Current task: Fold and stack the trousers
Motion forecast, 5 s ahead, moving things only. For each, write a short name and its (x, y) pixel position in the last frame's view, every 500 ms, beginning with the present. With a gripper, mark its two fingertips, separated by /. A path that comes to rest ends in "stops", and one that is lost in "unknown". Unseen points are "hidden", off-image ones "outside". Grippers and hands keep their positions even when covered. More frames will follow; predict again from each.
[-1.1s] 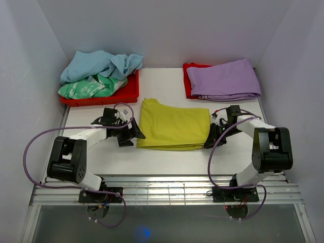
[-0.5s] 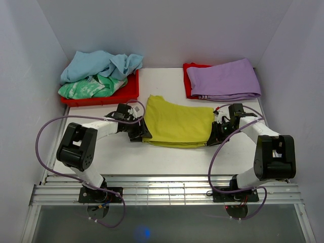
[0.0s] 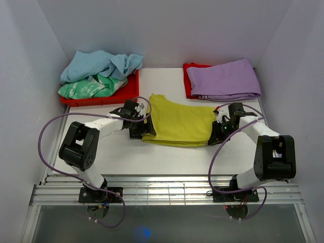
yellow folded trousers: (179, 123) (180, 123) (184, 121) (197, 112) (210, 97) (226, 72) (228, 65) (219, 74) (217, 77) (223, 78) (225, 78)
robot's left gripper: (142, 138)/(155, 135) (144, 136)/(150, 134) (155, 135)/(155, 135) (176, 113)/(176, 113) (187, 94)/(187, 94) (203, 70)/(203, 70) (209, 69)/(209, 69) (202, 82)/(202, 82) (198, 86)/(203, 90) (190, 87)/(201, 95) (159, 93)/(172, 98)
robot's right gripper: (209, 144)/(210, 144) (209, 144)/(210, 144) (213, 133)/(214, 133) (222, 115)/(223, 115) (237, 90)/(238, 90) (253, 64)/(254, 64) (256, 56)/(257, 56) (246, 65)/(247, 65) (254, 71)/(256, 70) (262, 76)/(280, 69) (260, 90)/(278, 84)

